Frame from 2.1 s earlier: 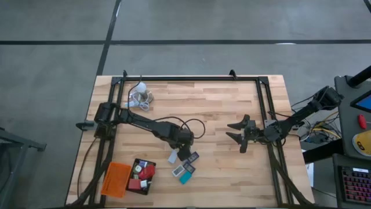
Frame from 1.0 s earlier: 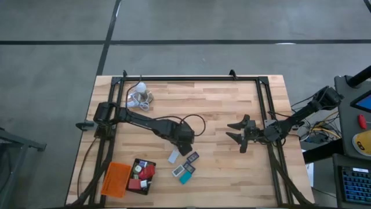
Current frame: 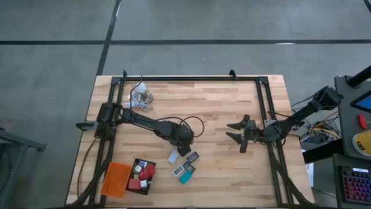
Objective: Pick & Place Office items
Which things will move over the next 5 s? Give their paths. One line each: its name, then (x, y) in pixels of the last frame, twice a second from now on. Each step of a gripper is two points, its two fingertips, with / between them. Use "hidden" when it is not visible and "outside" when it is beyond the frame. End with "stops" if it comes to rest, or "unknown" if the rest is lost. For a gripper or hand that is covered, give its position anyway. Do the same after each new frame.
robot's left gripper: (176, 137)/(182, 146) (177, 138)/(181, 144) (179, 139)/(182, 144) (176, 137)/(180, 140) (162, 140)/(167, 144) (143, 158)/(148, 160) (117, 176)/(123, 177) (114, 178)/(120, 180) (115, 174)/(120, 178) (119, 175)/(122, 180) (120, 174)/(124, 181)

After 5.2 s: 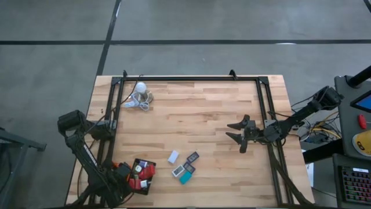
plain white eraser: (173, 157) (173, 157) hidden hidden hidden hidden hidden hidden hidden hidden (150, 147)
robot's left gripper: (119, 174)/(125, 181) (117, 171)/(123, 178) (136, 148)/(143, 153) (161, 147)/(168, 152) (170, 151)/(177, 156) (171, 151)/(177, 156) (171, 151)/(178, 157) (172, 152)/(177, 157) (174, 153)/(177, 157) (171, 147)/(174, 151) (152, 143)/(155, 147)

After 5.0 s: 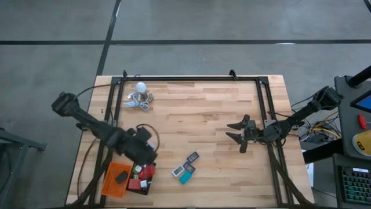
plain white eraser: (150, 147) (129, 158) hidden hidden hidden hidden hidden hidden (119, 183) stops
robot's left gripper: (150, 144)/(154, 148) (125, 161)/(129, 165) (116, 172)/(119, 177) (118, 172)/(121, 177) (120, 176)/(124, 181) (120, 175)/(125, 182) (117, 176)/(122, 183) (128, 160)/(135, 167) (151, 153)/(157, 160) (171, 152)/(177, 159) (178, 160)/(183, 168)

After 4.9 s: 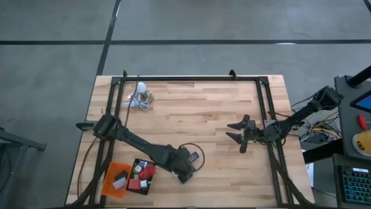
robot's left gripper: (178, 159)/(184, 167) (176, 166)/(182, 174) (177, 166)/(182, 174) (176, 165)/(182, 172) (177, 167)/(180, 171) (175, 161)/(178, 165) (159, 155)/(163, 159) (139, 163)/(144, 165) (117, 176)/(123, 178) (115, 176)/(121, 177) (118, 177)/(124, 179)

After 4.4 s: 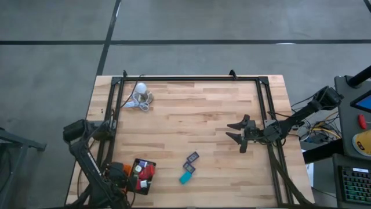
robot's left gripper: (115, 175)/(120, 176) (118, 177)/(124, 178) (120, 177)/(125, 179) (120, 177)/(125, 179) (118, 177)/(128, 180) (117, 176)/(127, 179) (126, 166)/(135, 170) (161, 150)/(168, 156) (180, 149)/(185, 156) (191, 153)/(195, 161) (193, 152)/(197, 160)

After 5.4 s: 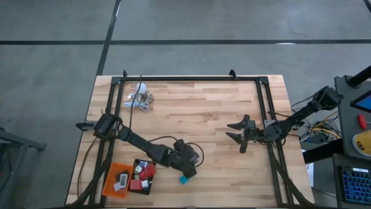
dark labelled eraser: (193, 157) (193, 157) (193, 157) (193, 157) (192, 156) (182, 152) (160, 156) (141, 168) hidden hidden hidden
robot's left gripper: (194, 153)/(197, 161) (194, 152)/(198, 160) (194, 151)/(198, 160) (194, 153)/(197, 159) (194, 154)/(196, 159) (187, 145)/(189, 151) (162, 147)/(166, 152) (135, 163)/(140, 165) (114, 174)/(121, 175) (117, 172)/(122, 174) (117, 172)/(125, 174)

